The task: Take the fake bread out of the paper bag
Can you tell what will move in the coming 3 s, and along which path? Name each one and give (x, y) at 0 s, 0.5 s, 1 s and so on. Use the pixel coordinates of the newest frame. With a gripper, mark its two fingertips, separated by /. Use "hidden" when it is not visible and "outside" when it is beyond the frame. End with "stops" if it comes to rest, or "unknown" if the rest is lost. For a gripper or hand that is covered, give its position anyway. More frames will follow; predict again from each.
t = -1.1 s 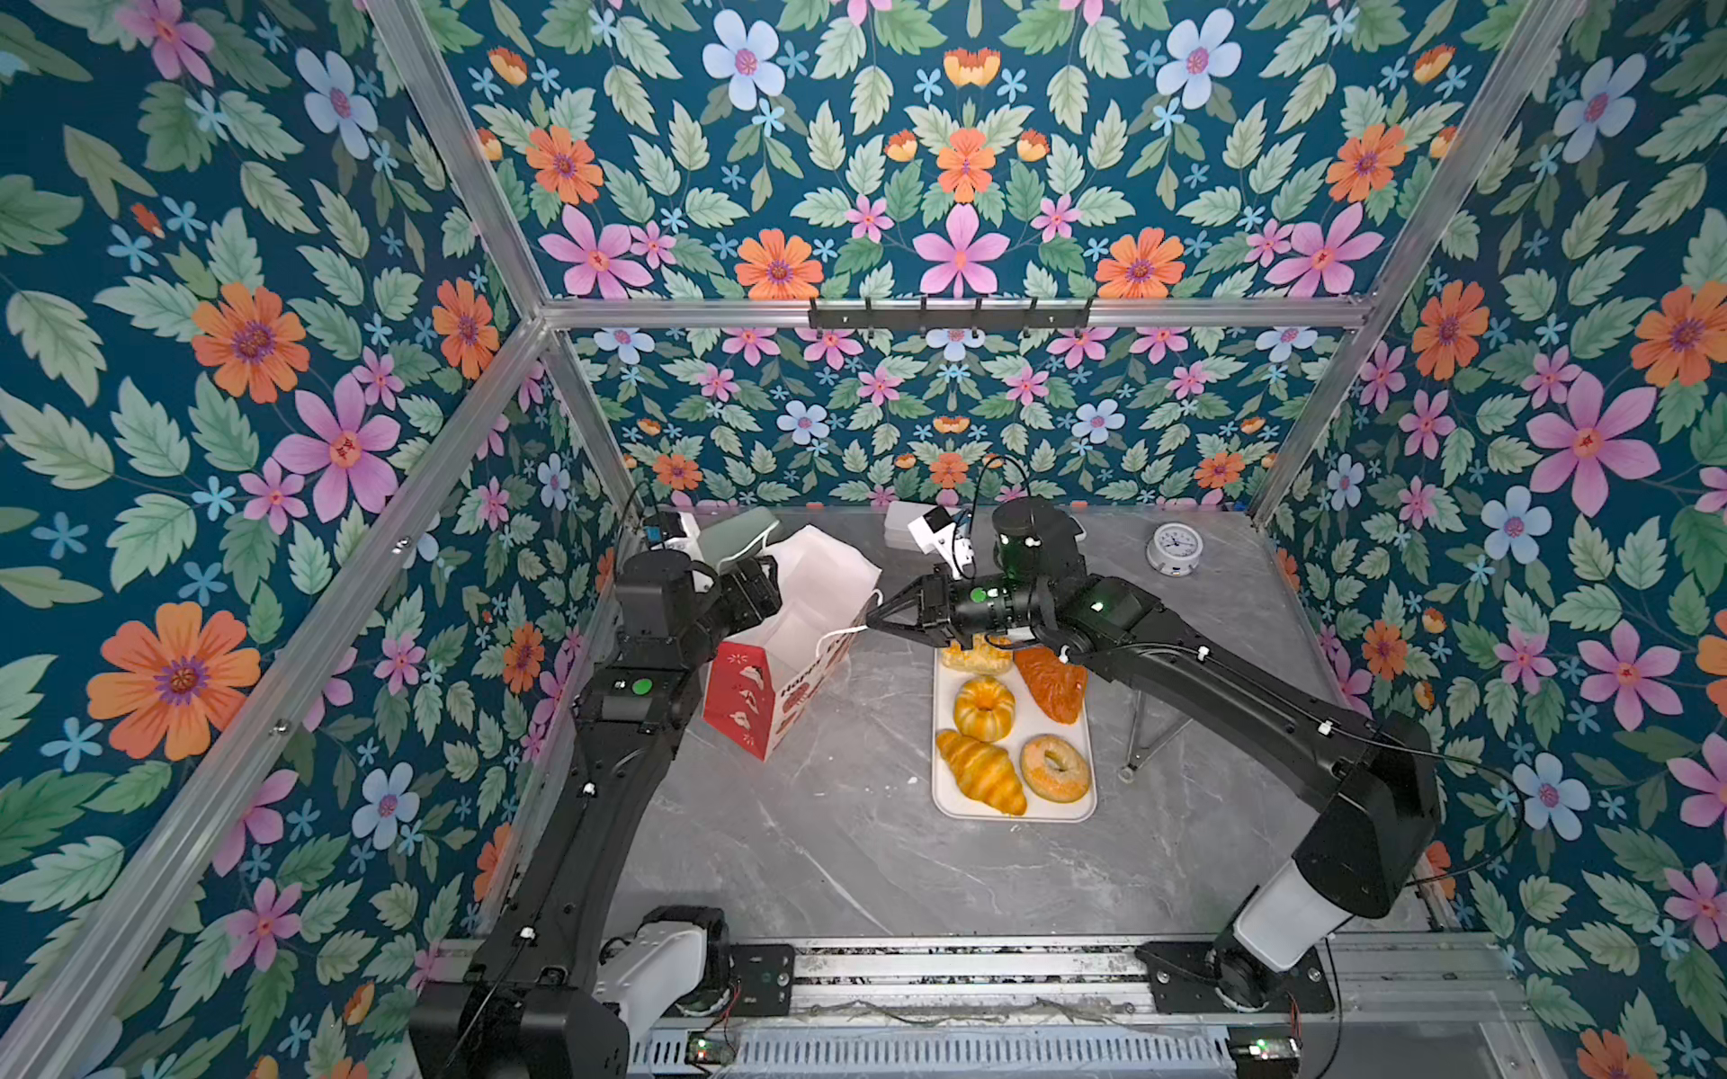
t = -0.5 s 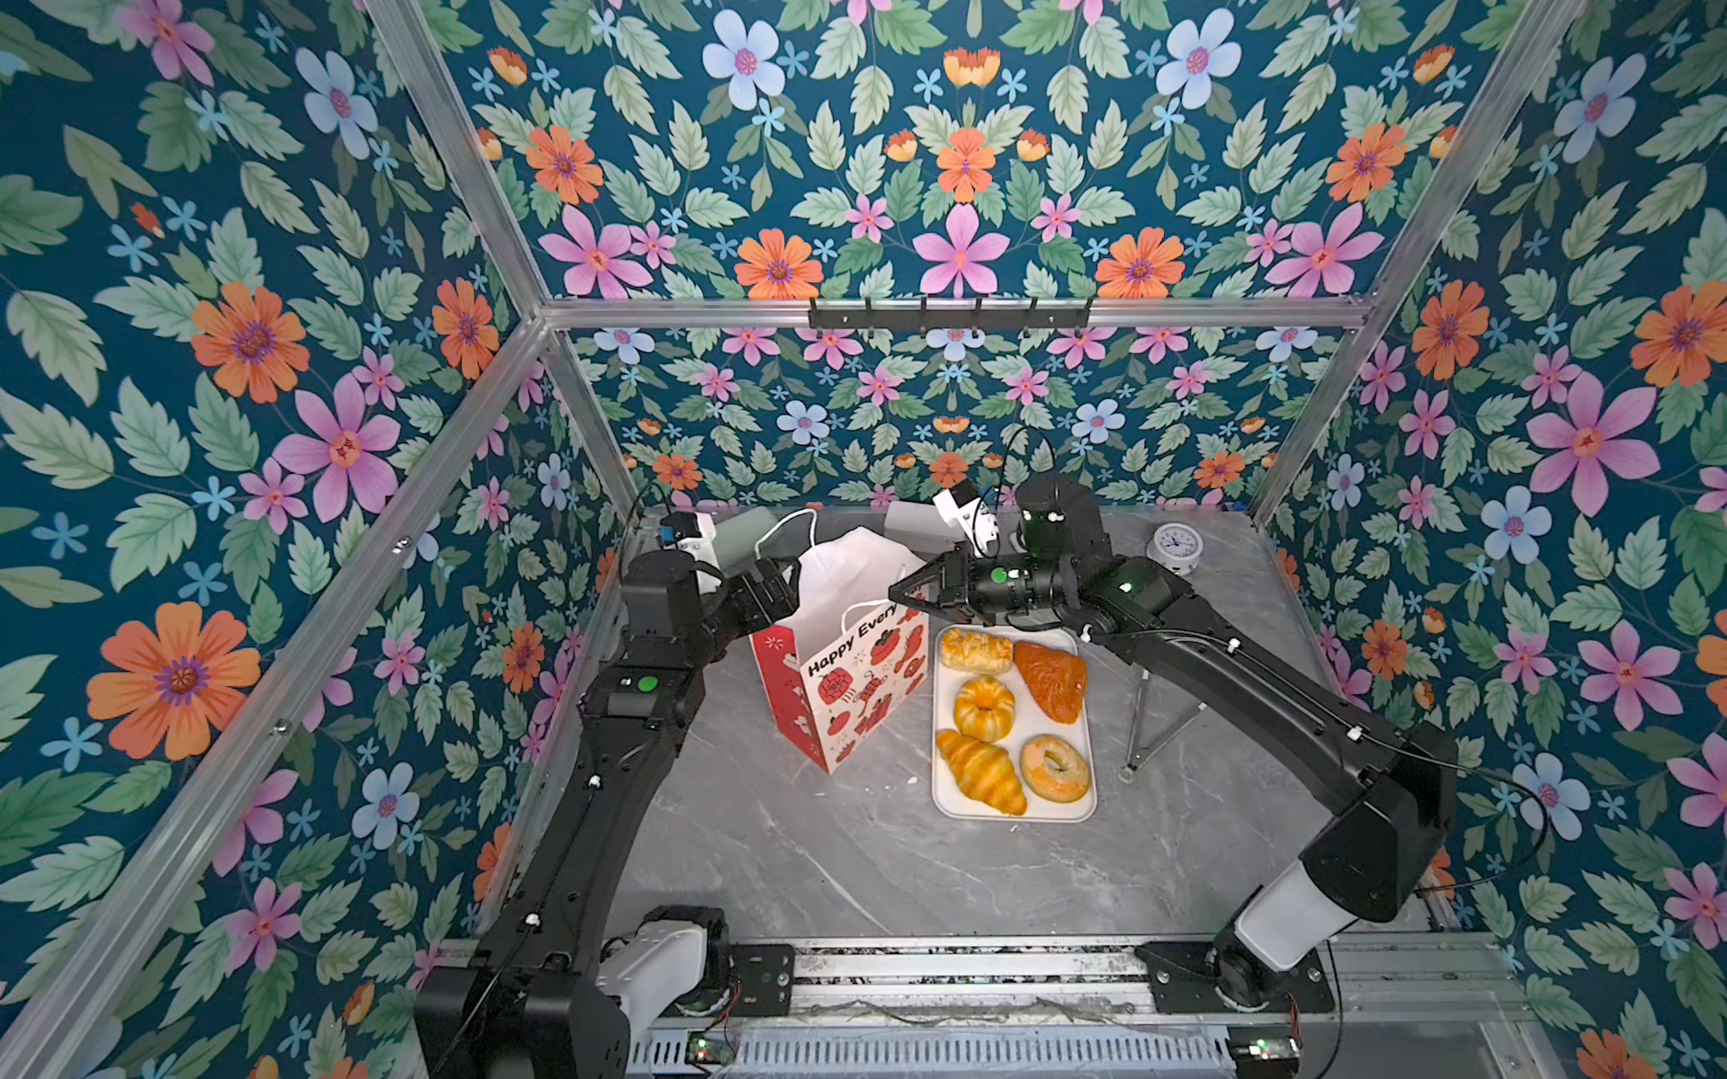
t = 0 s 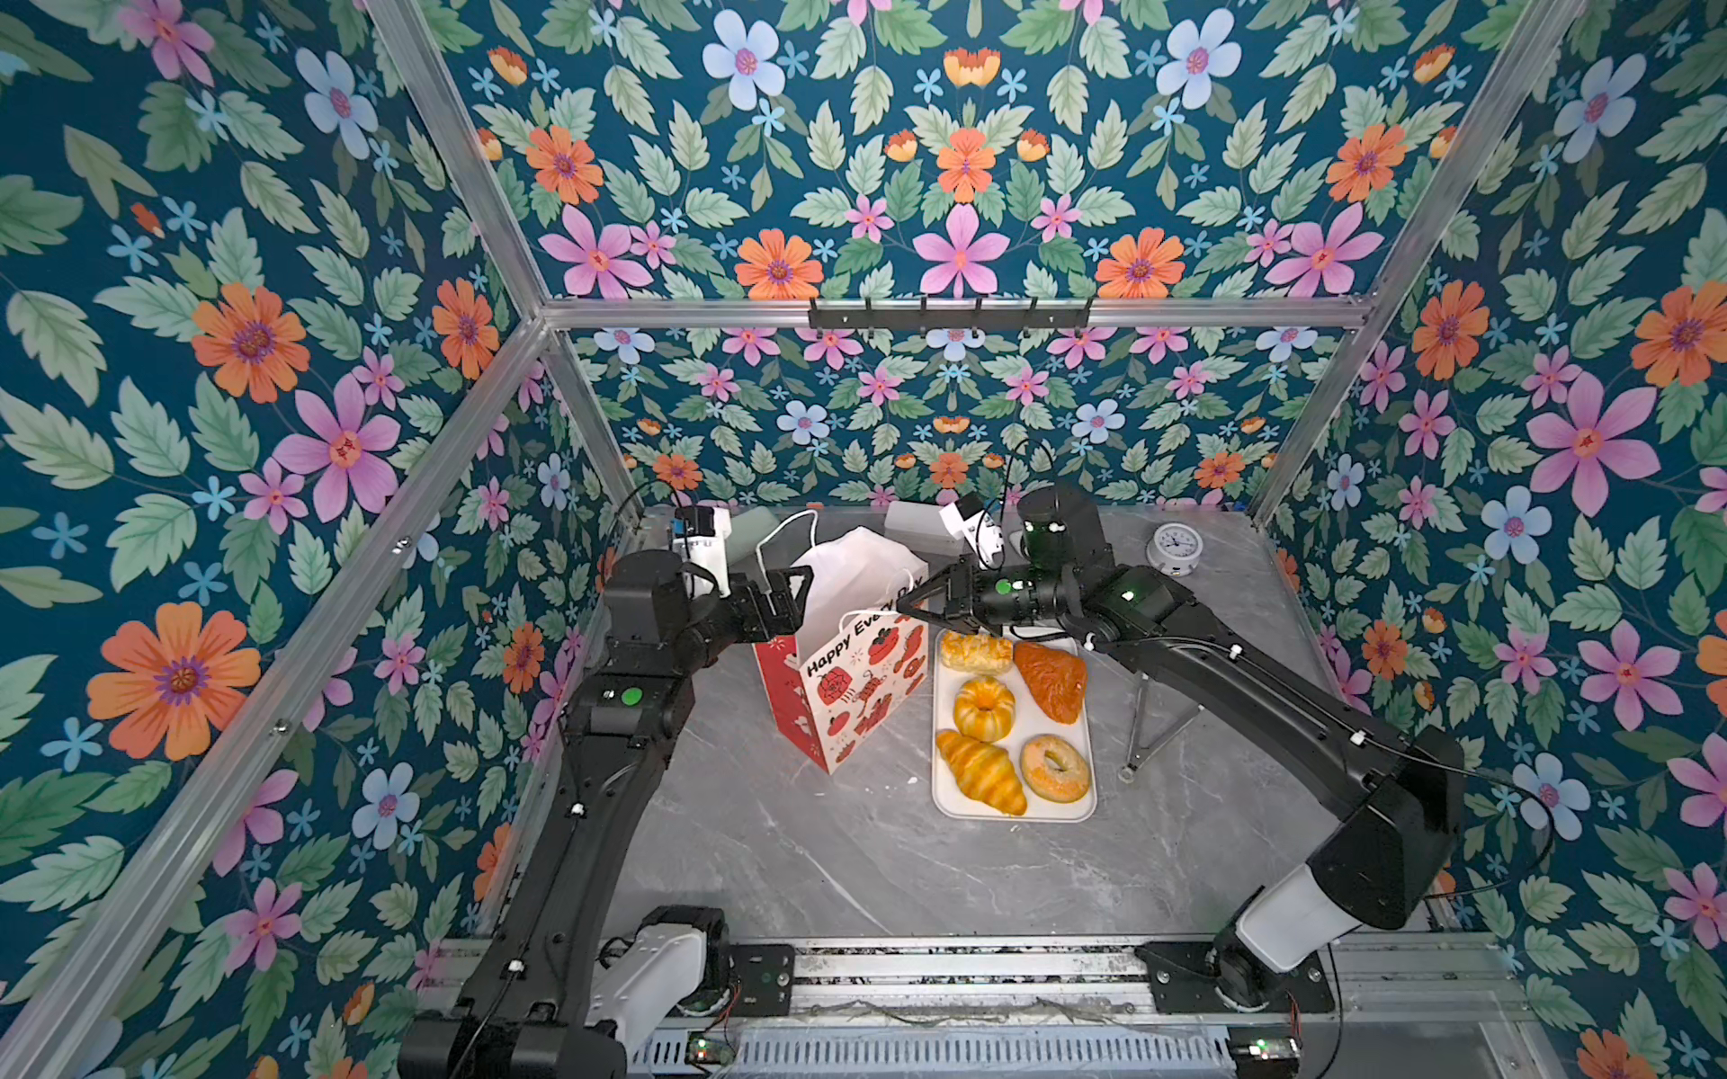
left gripper: (810, 569)/(799, 623) (777, 561)/(774, 629) (703, 606)/(739, 642) (648, 682)/(733, 660) (665, 663)/(750, 651) stops
right gripper: (896, 599)/(901, 610) (909, 599)/(917, 612) (1024, 620)/(1049, 665) (1150, 660)/(1143, 707) (1173, 662)/(1162, 701) (1169, 658)/(1160, 695) (1155, 661)/(1147, 699)

